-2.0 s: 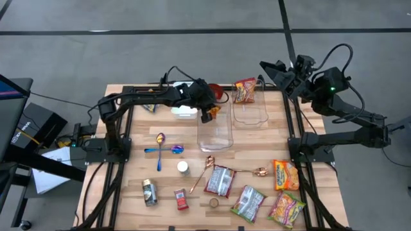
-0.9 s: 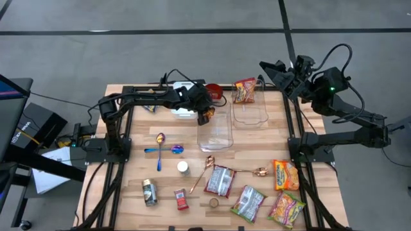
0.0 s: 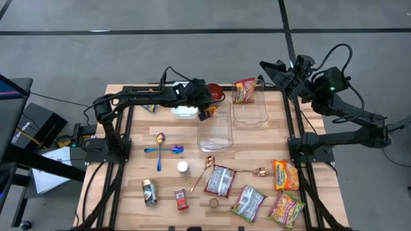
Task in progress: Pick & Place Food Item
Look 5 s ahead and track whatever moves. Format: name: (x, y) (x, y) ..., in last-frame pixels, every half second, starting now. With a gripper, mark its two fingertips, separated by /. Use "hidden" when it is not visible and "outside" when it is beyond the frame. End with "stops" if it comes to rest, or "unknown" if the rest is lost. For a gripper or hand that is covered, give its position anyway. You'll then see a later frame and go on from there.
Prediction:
white-capped spice jar: (184, 168) (184, 168) (184, 168) (184, 168) (184, 168) (184, 168) (184, 168) (184, 168) (187, 162) (197, 140) (205, 127)
robot's left gripper: (211, 100)/(212, 103) (211, 91)/(212, 94) (197, 110)/(197, 114) (188, 145)/(183, 157) (188, 158)/(179, 173) (189, 162)/(181, 175) (187, 161)/(181, 173) (187, 163)/(183, 171) (188, 159)/(185, 168) (195, 134)/(194, 143) (208, 112)/(211, 120)

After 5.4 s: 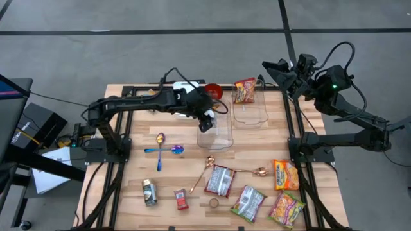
robot's left gripper: (209, 111)/(212, 118) (207, 109)/(210, 117) (206, 109)/(209, 116) (205, 108)/(209, 115) (205, 112)/(208, 118) (203, 112)/(207, 119) (203, 108)/(207, 116) (205, 97)/(210, 106) (182, 45)/(184, 50) (166, 56)/(171, 65) (169, 60)/(173, 69)
robot's right gripper: (268, 70)/(263, 63) (271, 71)/(266, 64) (273, 71)/(268, 64) (273, 71)/(268, 64) (273, 71)/(268, 64) (273, 71)/(267, 64) (273, 71)/(267, 64) (276, 68)/(270, 61) (279, 57)/(275, 51) (280, 57)/(275, 52) (301, 29)/(287, 27)

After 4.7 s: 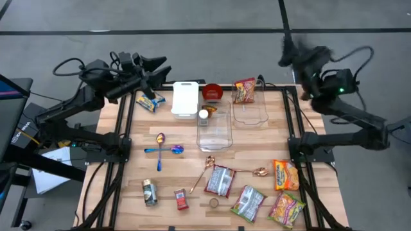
robot's left gripper: (168, 58)/(172, 67) (168, 59)/(172, 68) (170, 60)/(174, 68) (173, 62)/(176, 69) (174, 63)/(178, 70) (178, 65)/(182, 73) (178, 65)/(182, 73) (179, 68)/(183, 76) (179, 69)/(183, 77) (180, 73)/(184, 82) (170, 86)/(177, 94)
robot's right gripper: (299, 28)/(287, 32) (304, 23)/(288, 23) (365, 21)/(347, 20) (318, 77)/(305, 64) (298, 97)/(289, 86) (292, 94)/(290, 85) (294, 99)/(293, 88) (294, 99)/(292, 88) (294, 99)/(292, 88) (294, 99)/(292, 88) (304, 92)/(301, 81)

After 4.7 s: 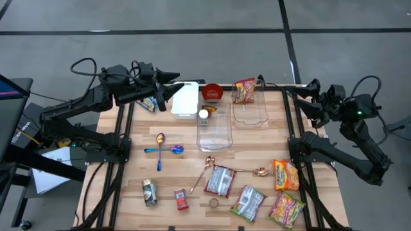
blue and yellow snack bag: (150, 101) (150, 101) (150, 101) (150, 101) (150, 101) (150, 101) (150, 101) (150, 99) (151, 99) (158, 104) (167, 110)
robot's left gripper: (181, 75)/(185, 84) (160, 89)/(168, 96) (154, 88)/(162, 94) (155, 91)/(161, 97) (152, 99)/(158, 105) (154, 100)/(160, 106) (155, 101)/(158, 105) (156, 103)/(156, 103) (154, 98)/(154, 98) (155, 98)/(155, 98) (163, 107)/(163, 107)
robot's right gripper: (294, 99)/(292, 88) (324, 90)/(320, 78) (345, 90)/(337, 76) (343, 84)/(333, 74) (344, 83)/(334, 73) (345, 82)/(335, 72) (346, 81)/(335, 71) (346, 81)/(336, 70) (346, 81)/(336, 70) (342, 84)/(332, 73) (310, 85)/(302, 77)

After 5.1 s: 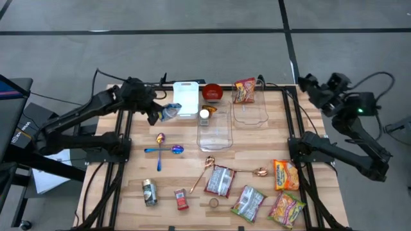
blue and yellow snack bag: (169, 112) (184, 109) (190, 103) (194, 102) (194, 104) (194, 106) (194, 107) (194, 108) (198, 107) (212, 104) (227, 101)
robot's left gripper: (165, 109)/(165, 109) (177, 105)/(177, 105) (185, 97)/(185, 97) (189, 98)/(189, 98) (189, 100)/(189, 100) (187, 101)/(187, 101) (187, 102)/(187, 102) (187, 103)/(187, 103) (182, 100)/(179, 104) (168, 100)/(164, 108) (172, 102)/(169, 110)
robot's right gripper: (303, 86)/(295, 78) (289, 91)/(281, 81) (263, 87)/(257, 80) (242, 94)/(235, 89) (219, 103)/(212, 99) (207, 104)/(199, 100) (206, 107)/(199, 104) (206, 108)/(206, 108) (211, 110)/(211, 110) (214, 105)/(214, 105) (231, 100)/(231, 100)

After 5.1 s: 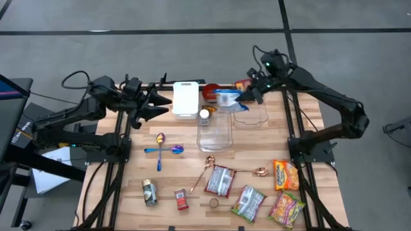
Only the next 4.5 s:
blue and yellow snack bag: (230, 101) (244, 102) (258, 104) (258, 108) (252, 110) (246, 113) stops
robot's left gripper: (173, 102)/(170, 109) (180, 103)/(178, 110) (184, 104)/(182, 111) (184, 104)/(181, 111) (184, 104)/(181, 111) (184, 105)/(181, 112) (184, 105)/(182, 111) (184, 104)/(182, 110) (183, 101)/(181, 107) (183, 99)/(180, 106)
robot's right gripper: (236, 100)/(236, 100) (258, 101)/(258, 101) (262, 101)/(262, 101) (261, 106)/(261, 106) (251, 109)/(251, 109) (238, 109)/(242, 108) (249, 105)/(253, 104) (249, 105)/(251, 103) (247, 113)/(249, 110) (246, 115)/(248, 112)

